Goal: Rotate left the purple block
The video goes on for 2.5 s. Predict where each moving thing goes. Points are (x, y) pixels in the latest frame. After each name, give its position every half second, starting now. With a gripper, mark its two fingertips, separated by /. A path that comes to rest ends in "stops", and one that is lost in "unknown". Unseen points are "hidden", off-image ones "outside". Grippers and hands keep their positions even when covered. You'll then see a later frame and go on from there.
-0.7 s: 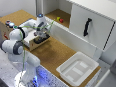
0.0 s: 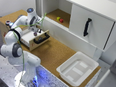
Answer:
gripper: (41, 27)/(35, 25) (37, 30)/(31, 27) (35, 32)/(31, 28) (37, 33)/(33, 29) (37, 33)/(34, 30) (37, 33)/(36, 31)

